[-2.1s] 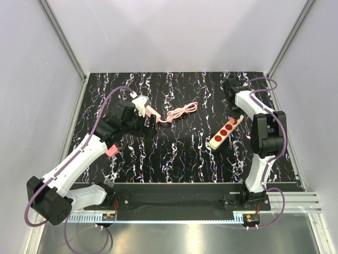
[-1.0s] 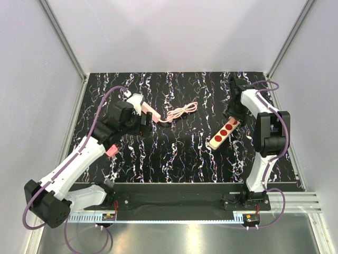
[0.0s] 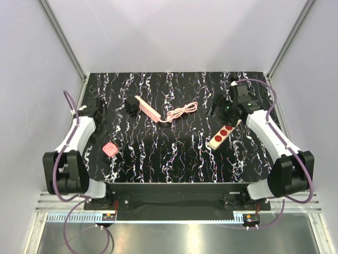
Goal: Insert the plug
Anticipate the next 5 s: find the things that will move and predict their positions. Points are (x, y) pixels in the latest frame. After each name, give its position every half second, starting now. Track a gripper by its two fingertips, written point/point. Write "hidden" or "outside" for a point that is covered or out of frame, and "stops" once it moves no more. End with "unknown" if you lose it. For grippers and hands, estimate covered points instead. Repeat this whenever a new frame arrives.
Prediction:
pink square plug: (110, 149) (110, 149) (120, 157) (133, 167) (134, 168) (134, 168) (140, 161) (154, 145) (164, 139) (169, 143) (169, 144)
robot's left gripper: (96, 142)/(106, 133) (95, 146)/(101, 142) (105, 153)/(109, 149) (119, 159)/(134, 152) (123, 164)/(137, 151) (125, 174)/(137, 160) (130, 172)/(138, 163) (142, 142)/(155, 142) (162, 138)/(171, 147) (165, 140)/(174, 150) (165, 141)/(173, 152)
robot's right gripper: (206, 116)/(222, 123) (201, 114)/(216, 120) (200, 123)/(215, 128) (197, 133)/(212, 137) (196, 134)/(211, 137) (196, 136)/(210, 139) (196, 137)/(210, 140) (190, 135)/(199, 138) (173, 139)/(181, 140) (164, 145)/(171, 145) (165, 149)/(167, 149)

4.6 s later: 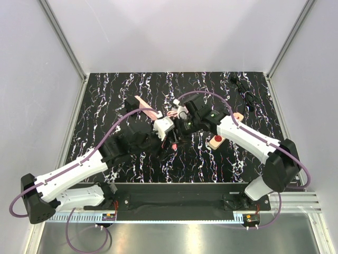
pink square plug: (170, 144) (169, 144) (168, 143) (169, 143) (170, 145) (171, 146) (173, 145) (196, 136) (219, 128) (223, 126) (223, 126)
robot's left gripper: (166, 139)/(174, 150) (165, 141)/(173, 152) (159, 136)/(170, 150) (162, 139)/(170, 150) (163, 140)/(171, 151) (164, 141)/(171, 152) (164, 141)/(171, 153) (144, 127)/(160, 140) (135, 130)/(153, 140) (132, 130)/(151, 140) (132, 130)/(150, 140)
robot's right gripper: (164, 146)/(171, 147) (165, 148)/(167, 148) (164, 142)/(166, 142) (164, 142)/(166, 143) (161, 146)/(167, 146) (161, 148)/(165, 148) (162, 149)/(164, 149) (191, 132)/(194, 133) (219, 126)/(221, 127) (222, 126)/(224, 128) (223, 127)/(225, 128)

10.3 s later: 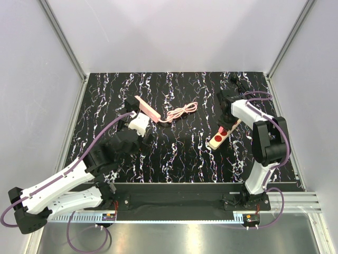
pink square plug: (221, 129) (222, 129) (222, 129) (222, 128) (210, 124) (193, 121) (190, 129) (188, 131) (189, 132) (188, 135) (188, 140)
robot's left gripper: (130, 129)/(149, 139) (130, 129)/(149, 139) (130, 129)/(149, 139) (130, 129)/(149, 139) (140, 126)/(158, 135) (160, 118)/(165, 120) (175, 116)/(176, 117) (181, 122)/(182, 123) (182, 125)/(183, 126) (183, 129)/(183, 129) (182, 132)/(182, 133)
robot's right gripper: (223, 130)/(225, 131) (222, 130)/(225, 131) (222, 130)/(224, 131) (222, 129)/(225, 131) (212, 120)/(215, 121) (181, 119)/(182, 119) (180, 132)/(180, 131) (177, 134)/(177, 133) (177, 135)/(177, 134) (176, 137)/(177, 134) (179, 138)/(181, 136)

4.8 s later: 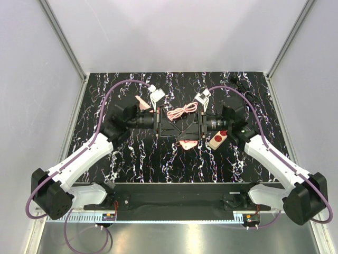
pink square plug: (188, 140) (187, 139) (187, 140) (188, 138) (216, 131) (224, 128) (223, 127) (222, 126) (222, 126) stops
robot's left gripper: (182, 132)/(182, 133) (181, 132)/(182, 133) (181, 132)/(182, 132) (176, 126)/(180, 130) (141, 113)/(155, 117) (132, 131)/(149, 135) stops
robot's right gripper: (178, 138)/(179, 135) (181, 139)/(182, 137) (181, 141)/(182, 140) (182, 139)/(182, 139) (218, 127)/(220, 128) (225, 128)/(227, 129) (223, 128)/(225, 130) (222, 127)/(224, 128) (222, 127)/(225, 128) stops

